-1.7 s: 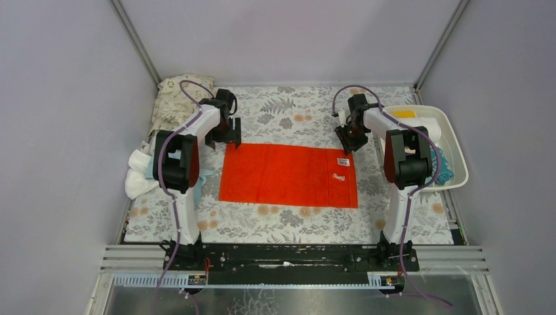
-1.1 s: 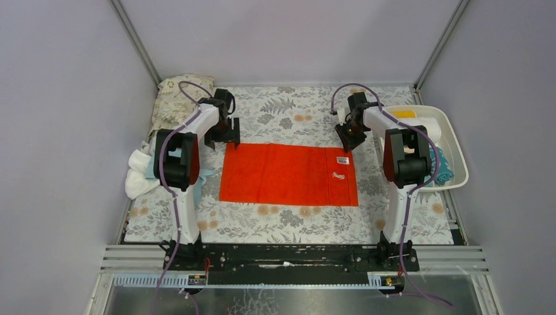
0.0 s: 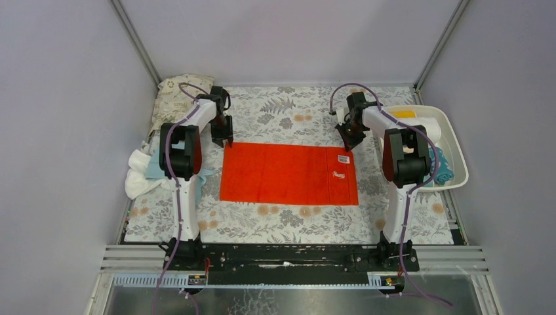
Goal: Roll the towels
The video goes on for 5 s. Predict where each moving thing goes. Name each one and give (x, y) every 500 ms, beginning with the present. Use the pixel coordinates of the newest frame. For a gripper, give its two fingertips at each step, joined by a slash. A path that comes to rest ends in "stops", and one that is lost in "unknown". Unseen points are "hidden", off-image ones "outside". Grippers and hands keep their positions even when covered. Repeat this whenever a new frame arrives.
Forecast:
red towel: (289, 174) (289, 174) (291, 173) (293, 170) (295, 168) (296, 167) (297, 171) (297, 178) (298, 183) stops
robot's left gripper: (219, 146)/(226, 145) (219, 146)/(224, 145) (224, 145)/(225, 145) (223, 138)/(223, 137) (221, 155)/(222, 155) (219, 153)/(220, 152) (220, 158)/(221, 158) (222, 175)/(223, 175) (223, 184)/(224, 183) (216, 186)/(227, 179) (223, 201)/(234, 193)
robot's right gripper: (348, 150)/(349, 150) (348, 150)/(349, 150) (348, 149)/(349, 149) (354, 137)/(354, 137) (360, 149)/(360, 149) (363, 142)/(363, 142) (363, 148)/(363, 148) (367, 159)/(367, 159) (367, 172)/(371, 171) (373, 161)/(391, 159) (362, 172)/(387, 176)

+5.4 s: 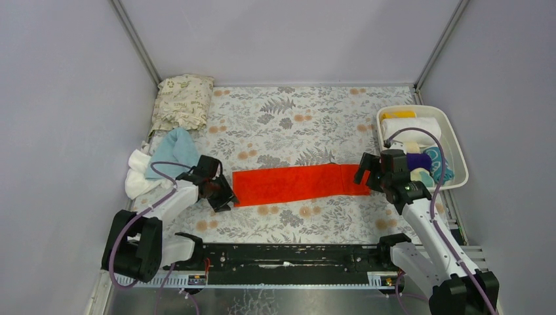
robot's left gripper: (230, 207)/(238, 202) (235, 203)/(236, 202) (233, 198)/(234, 197) (232, 197)/(234, 196) (232, 185)/(233, 184) (229, 159)/(230, 158) (228, 167)/(229, 166) (228, 187)/(229, 187) (227, 184)/(228, 184) (229, 198)/(230, 198) (230, 199)/(231, 198)
robot's right gripper: (356, 175)/(379, 182) (355, 177)/(376, 184) (358, 182)/(372, 187) (361, 188)/(372, 193) (366, 185)/(366, 185) (367, 155)/(367, 155) (366, 160)/(366, 160) (364, 187)/(364, 187) (364, 190)/(364, 190) stops

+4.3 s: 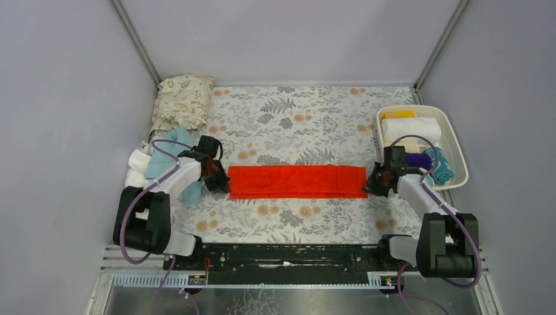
robot's left gripper: (227, 190)/(228, 190) (231, 201)/(232, 200) (227, 195)/(228, 195) (227, 199)/(229, 199) (228, 202)/(229, 202) (228, 203)/(229, 202) (222, 205)/(232, 198) (228, 173)/(240, 167) (218, 196)/(233, 187) (225, 200)/(238, 192) (230, 195)/(239, 189)
robot's right gripper: (365, 190)/(365, 190) (366, 194)/(366, 194) (363, 191)/(363, 191) (364, 190)/(364, 190) (366, 187)/(366, 187) (366, 194)/(366, 194) (365, 188)/(374, 192) (356, 163)/(366, 168) (352, 174)/(363, 180) (354, 181)/(365, 186) (355, 182)/(365, 186)

